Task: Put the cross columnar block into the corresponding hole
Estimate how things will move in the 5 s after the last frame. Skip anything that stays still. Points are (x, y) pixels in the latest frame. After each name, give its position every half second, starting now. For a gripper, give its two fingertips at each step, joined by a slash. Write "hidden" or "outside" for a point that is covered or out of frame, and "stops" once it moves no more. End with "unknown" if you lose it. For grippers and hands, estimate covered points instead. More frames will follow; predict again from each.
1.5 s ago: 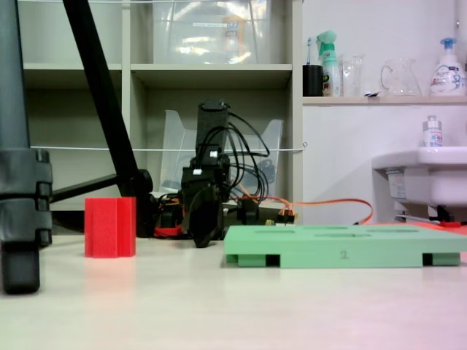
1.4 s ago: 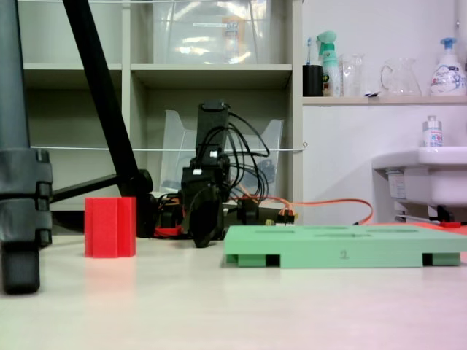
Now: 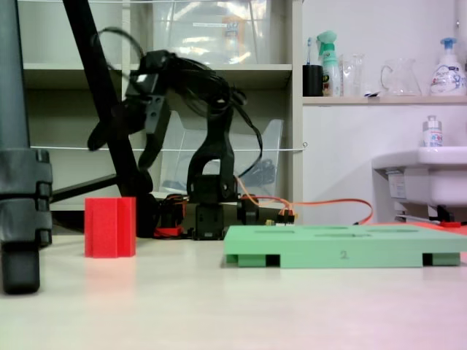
red cross-shaped columnar block: (110, 227) (110, 227) (110, 227) (112, 225) (126, 218) (237, 166) (332, 177) (346, 195) (339, 201) (342, 205) (345, 210)
gripper: (93, 154)/(136, 160) (83, 191)/(132, 196) (84, 208)/(134, 211) (84, 220)/(129, 223) (111, 203)/(149, 204) (230, 157)/(271, 149) (308, 171)/(350, 156) (321, 191)/(364, 177) (313, 189)/(355, 179) (310, 186)/(352, 177) (318, 210)/(361, 201)

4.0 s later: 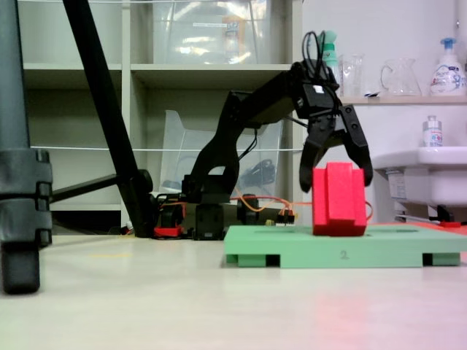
red cross-shaped columnar block: (339, 201) (342, 205) (345, 210) (347, 183) (343, 184) (337, 194) (331, 204) (338, 216) (344, 227) stops
gripper: (313, 189)/(355, 179) (310, 186)/(352, 177) (318, 210)/(361, 201) (322, 177)/(363, 165) (311, 178)/(351, 169) (305, 197)/(348, 190) (299, 200)/(343, 193) (314, 202)/(359, 192) (322, 218)/(366, 208) (279, 100)/(320, 100) (180, 129)/(202, 153)

